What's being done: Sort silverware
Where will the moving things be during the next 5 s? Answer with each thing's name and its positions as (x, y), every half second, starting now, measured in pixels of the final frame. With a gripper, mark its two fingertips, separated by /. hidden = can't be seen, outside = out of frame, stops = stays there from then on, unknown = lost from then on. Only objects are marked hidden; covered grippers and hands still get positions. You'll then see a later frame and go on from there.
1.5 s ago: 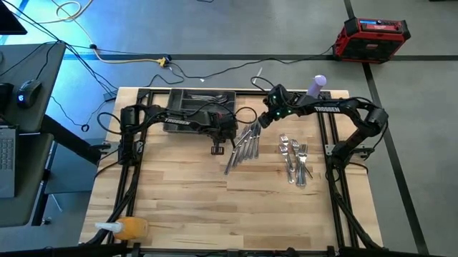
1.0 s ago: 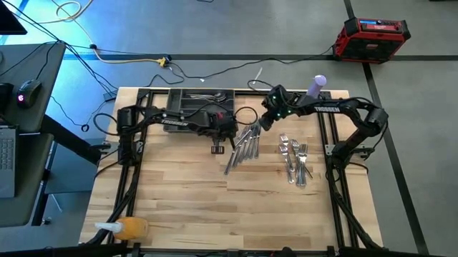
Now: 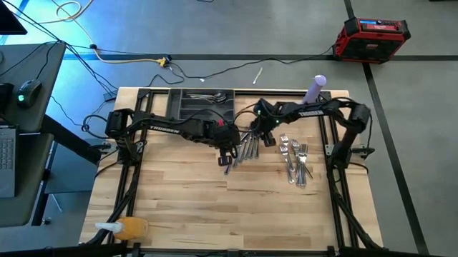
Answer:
silver table knife: (258, 140) (261, 143) (264, 146) (268, 148) stops
silver table knife: (248, 141) (245, 140) (241, 138) (237, 136) stops
silver table knife: (245, 143) (243, 141) (242, 138) (240, 135) stops
robot's left gripper: (234, 147)/(234, 147) (234, 153)/(234, 153) (234, 155)/(234, 155) (237, 155)/(237, 155) (238, 154)/(238, 154) (238, 155)/(238, 156) (238, 155)/(239, 156) (240, 157)/(240, 157) (237, 155)/(237, 155) stops
robot's right gripper: (255, 138)/(253, 132) (256, 147)/(252, 140) (253, 144)/(253, 143) (255, 140)/(255, 140) (256, 144)/(256, 143) (255, 148)/(254, 142) (254, 144)/(254, 144) (251, 148)/(251, 148) (252, 140)/(252, 140) (255, 146)/(255, 139) (252, 148)/(252, 143)

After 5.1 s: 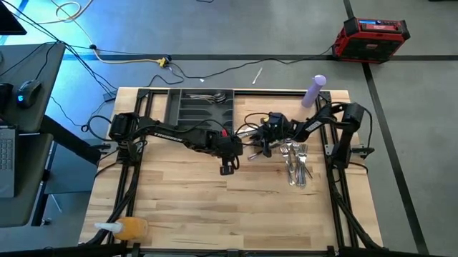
robot's left gripper: (237, 155)/(237, 155) (236, 155)/(236, 155) (236, 154)/(236, 155) (236, 154)/(236, 154) (236, 155)/(236, 155) (237, 155)/(237, 155) (237, 155)/(237, 155) (237, 154)/(237, 154) (236, 154)/(237, 154) (237, 155)/(237, 156) (235, 145)/(234, 155)
robot's right gripper: (252, 149)/(251, 144) (251, 149)/(251, 146) (247, 149)/(247, 148) (246, 147)/(246, 147) (247, 144)/(247, 144) (251, 153)/(249, 146) (248, 151)/(248, 149) (247, 149)/(247, 149) stops

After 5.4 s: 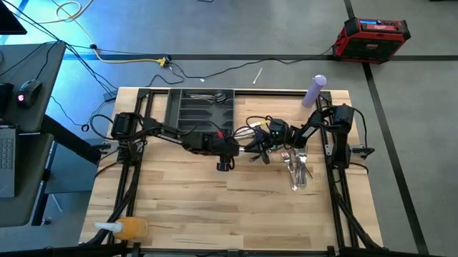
silver table knife: (247, 147) (247, 147) (247, 148) (234, 143) (219, 124) (210, 112) (209, 111) stops
robot's left gripper: (235, 145)/(235, 153) (234, 145)/(233, 151) (233, 148)/(233, 148) (231, 145)/(231, 145) (203, 112)/(203, 112) (193, 102)/(193, 102) (193, 103)/(193, 105) (188, 88)/(189, 94) (208, 122)/(210, 128) (208, 129)/(210, 135) (208, 129)/(210, 135)
robot's right gripper: (244, 151)/(244, 150) (244, 151)/(244, 150) (244, 151)/(244, 149) (248, 137)/(248, 128) (264, 124)/(265, 114) (264, 128)/(265, 119) (264, 127)/(265, 118) (265, 131)/(265, 122) (264, 156)/(262, 149) (259, 161)/(257, 156) (248, 161)/(247, 159)

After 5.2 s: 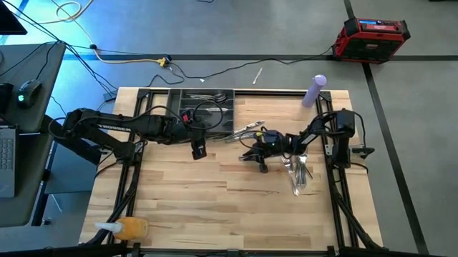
silver table knife: (260, 155) (250, 154) (250, 154) (250, 154) (250, 154) (250, 154) (250, 153) (248, 154) (246, 155) (245, 155) (237, 153)
robot's left gripper: (208, 129)/(210, 134) (207, 130)/(209, 136) (206, 137)/(207, 142) (208, 136)/(210, 142) (209, 136)/(211, 141) (210, 135)/(212, 141) (215, 138)/(217, 143) (228, 150)/(229, 156) (231, 149)/(231, 159) (230, 153)/(230, 155) (228, 154)/(228, 154)
robot's right gripper: (245, 161)/(245, 159) (229, 156)/(229, 156) (241, 154)/(240, 150) (252, 156)/(251, 150) (248, 160)/(247, 155) (247, 157)/(247, 156) (246, 155)/(246, 154) (244, 154)/(244, 153) (239, 156)/(239, 155) stops

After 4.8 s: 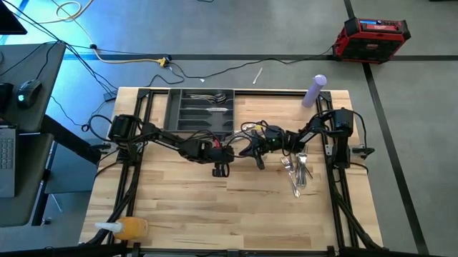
silver table knife: (244, 156) (226, 150) (220, 135) (215, 121) (209, 106) stops
silver table knife: (247, 137) (247, 137) (247, 137) (247, 137) (247, 137) (247, 137) (247, 137) (247, 137) (250, 146) (253, 154) (255, 159)
silver table knife: (236, 136) (236, 136) (236, 136) (236, 136) (236, 136) (236, 136) (236, 136) (235, 136) (237, 145) (238, 153) (239, 158)
silver table knife: (245, 131) (245, 131) (245, 131) (245, 131) (245, 131) (245, 131) (245, 131) (242, 132) (240, 141) (238, 150) (237, 155)
silver table knife: (220, 135) (220, 135) (220, 135) (220, 135) (220, 135) (220, 135) (220, 135) (220, 135) (219, 139) (217, 144) (217, 146)
robot's left gripper: (229, 154)/(229, 154) (223, 146)/(223, 147) (189, 114)/(189, 114) (190, 105)/(190, 105) (191, 104)/(191, 105) (189, 91)/(190, 96) (208, 120)/(209, 125) (211, 130)/(213, 135) (210, 132)/(212, 137) (210, 133)/(212, 138) (215, 142)/(216, 147)
robot's right gripper: (239, 155)/(239, 155) (245, 142)/(244, 136) (256, 134)/(256, 127) (256, 134)/(256, 128) (256, 135)/(256, 129) (257, 136)/(256, 130) (258, 135)/(258, 130) (239, 129)/(241, 126) (235, 145)/(235, 144) (231, 150)/(231, 148) (262, 150)/(262, 149)

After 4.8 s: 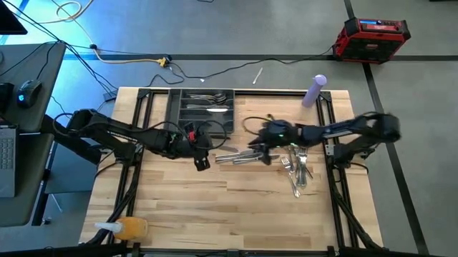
silver table knife: (255, 159) (255, 159) (243, 168) (240, 168) stops
robot's left gripper: (211, 140)/(213, 145) (219, 144)/(220, 149) (226, 164)/(226, 169) (227, 171)/(227, 176) (228, 171)/(227, 176) (227, 170)/(227, 175) (228, 165)/(228, 172) stops
robot's right gripper: (248, 147)/(248, 145) (265, 160)/(265, 158) (250, 170)/(250, 168) (244, 173)/(245, 166) (238, 173)/(240, 167) (238, 172)/(238, 172) (238, 170)/(238, 170) (240, 168)/(240, 164) (246, 174)/(246, 167) (243, 172)/(243, 171) (244, 170)/(244, 169)

